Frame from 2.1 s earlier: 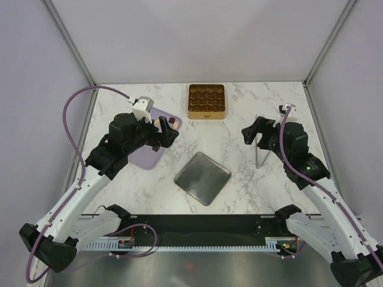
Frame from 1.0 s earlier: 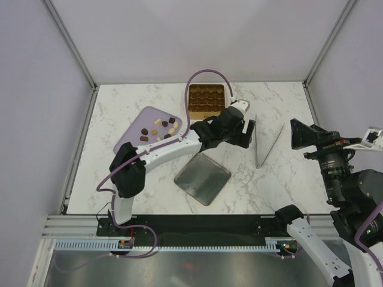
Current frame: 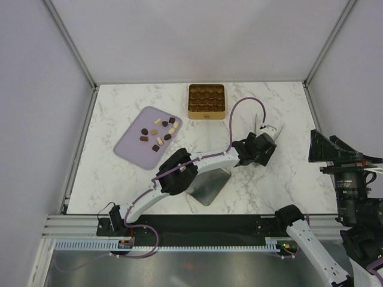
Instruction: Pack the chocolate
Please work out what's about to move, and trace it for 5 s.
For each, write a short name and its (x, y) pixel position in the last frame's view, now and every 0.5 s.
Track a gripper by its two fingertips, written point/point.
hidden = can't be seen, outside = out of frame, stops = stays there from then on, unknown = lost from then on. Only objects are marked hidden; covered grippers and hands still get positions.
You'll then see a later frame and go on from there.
metal tongs: (264, 141) (260, 141) (260, 141) (257, 138) (252, 136) (246, 139) (246, 139) (244, 139) (234, 135) (213, 131) (176, 125)
robot's left gripper: (252, 151)/(265, 158) (237, 157)/(247, 163) (239, 148)/(255, 158) (245, 142)/(260, 153) (241, 141)/(251, 148) (231, 142)/(246, 153) (234, 140)/(248, 150) (235, 141)/(246, 149) (232, 131)/(243, 139) (206, 136)/(216, 142) (159, 129)/(171, 132)
robot's right gripper: (316, 129)/(333, 135) (312, 129)/(329, 135) (305, 129)/(322, 135) (310, 133)/(328, 139) (311, 131)/(329, 137) (302, 127)/(321, 132) (298, 124)/(317, 128) (305, 126)/(324, 132) (301, 129)/(321, 134) (271, 137)/(290, 140) (261, 145)/(280, 146)

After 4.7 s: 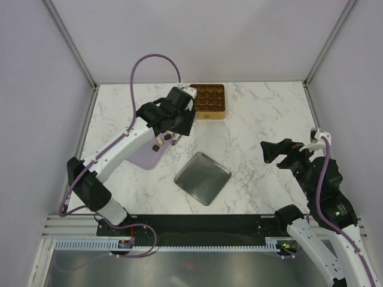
metal tongs: (184, 121) (168, 128) (153, 134) (156, 136) (158, 137) (158, 138) (160, 132) (170, 117) (186, 96) (188, 96) (190, 97)
robot's left gripper: (178, 127)/(189, 131) (149, 136)/(160, 137) (145, 145)/(156, 146) (152, 149)/(162, 150) (154, 150)/(163, 151) (155, 150)/(160, 150) (155, 144)/(160, 144) (168, 120)/(173, 120) (185, 98)/(189, 98) stops
robot's right gripper: (263, 142)/(282, 144) (260, 146)/(279, 147) (259, 147)/(278, 147) (259, 148)/(277, 148) (259, 148)/(277, 148) (259, 148)/(278, 148) (260, 148)/(279, 148) (258, 149)/(277, 148) (258, 147)/(277, 146) (263, 147)/(282, 147) (265, 147)/(284, 147)

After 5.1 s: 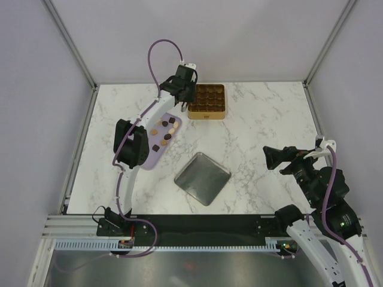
metal tongs: (190, 97) (188, 96) (176, 104) (156, 119) (143, 131) (141, 140) (142, 147) (144, 148) (144, 145) (158, 125) (184, 103)
robot's left gripper: (187, 98)/(192, 99) (185, 98)/(193, 99) (167, 102)/(176, 103) (151, 135)/(159, 134) (137, 145)/(146, 144) (135, 152)/(146, 150) (138, 152)/(149, 150) (141, 153)/(150, 151) (143, 151)/(148, 150) (150, 135)/(155, 134) (186, 104)/(190, 104)

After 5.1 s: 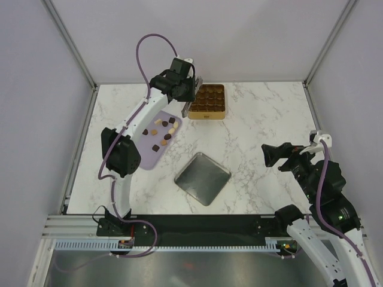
metal tongs: (192, 96) (194, 97) (195, 100) (190, 99) (176, 101) (149, 121) (142, 131) (144, 134) (145, 140) (145, 137) (161, 120)
dark oval chocolate: (144, 132) hidden hidden hidden (144, 132) hidden hidden hidden hidden hidden (173, 100)
robot's left gripper: (190, 99)/(195, 99) (194, 98)/(198, 98) (193, 103)/(199, 104) (192, 101)/(200, 102) (171, 101)/(180, 102) (142, 135)/(152, 134) (137, 142)/(146, 140) (141, 144)/(150, 142) (143, 145)/(150, 143) (144, 141)/(149, 140) (153, 129)/(159, 128)

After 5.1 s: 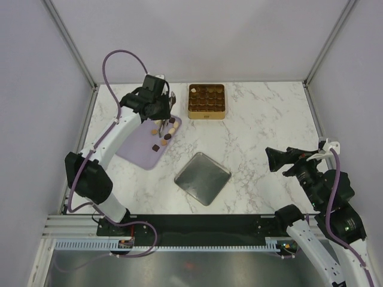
metal tongs: (167, 114) (197, 96) (202, 99) (203, 102) (203, 100) (186, 105) (158, 128) (149, 142) (149, 149) (151, 153) (151, 154)
dark oval chocolate: (173, 100) hidden hidden hidden hidden (211, 90) stops
robot's left gripper: (163, 117)/(169, 117) (195, 98)/(200, 99) (202, 102)/(207, 103) (200, 103)/(207, 104) (201, 101)/(208, 102) (183, 102)/(191, 103) (152, 139)/(160, 139) (146, 155)/(154, 155) (145, 159)/(154, 159) stops

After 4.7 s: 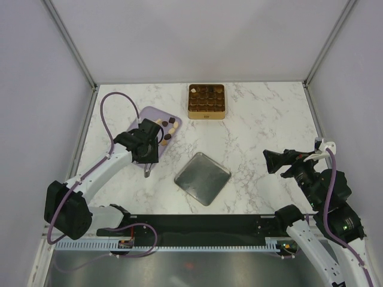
metal tongs: (151, 155) (151, 152) (158, 139) (188, 112) (205, 101) (209, 100) (209, 99) (209, 99) (180, 105) (157, 121) (149, 134)
robot's left gripper: (147, 161)/(155, 161) (148, 157)/(154, 157) (155, 142)/(161, 142) (188, 111)/(193, 112) (203, 103)/(208, 104) (206, 103)/(211, 104) (206, 101)/(213, 102) (205, 100)/(213, 102) (178, 99)/(187, 100) (143, 137)/(151, 136) (146, 144)/(155, 142)
robot's right gripper: (265, 150)/(285, 150) (265, 150)/(285, 150) (265, 149)/(284, 148) (266, 146)/(286, 146) (266, 144)/(287, 145) (267, 143)/(288, 144) (267, 142)/(288, 143) (267, 142)/(288, 143) (268, 143)/(288, 143) stops

